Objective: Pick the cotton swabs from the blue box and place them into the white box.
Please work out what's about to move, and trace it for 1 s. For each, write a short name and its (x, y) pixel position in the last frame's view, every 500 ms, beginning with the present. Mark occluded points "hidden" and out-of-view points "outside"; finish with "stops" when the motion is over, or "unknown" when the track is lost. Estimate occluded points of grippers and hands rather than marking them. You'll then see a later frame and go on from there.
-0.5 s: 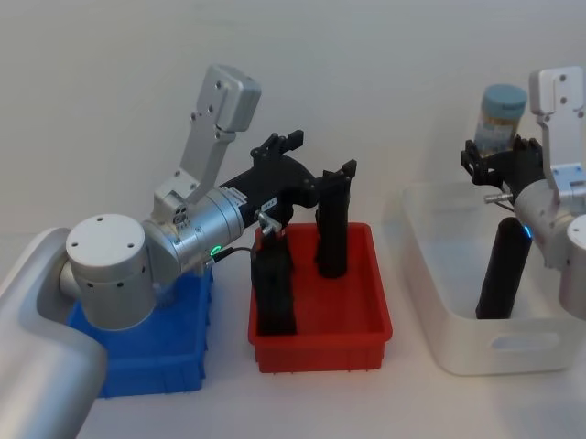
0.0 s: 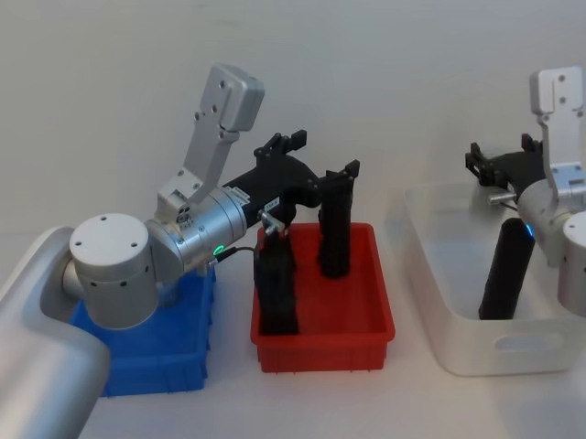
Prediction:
cotton swab jar with blue lid: (491, 185) (447, 271) (445, 271)

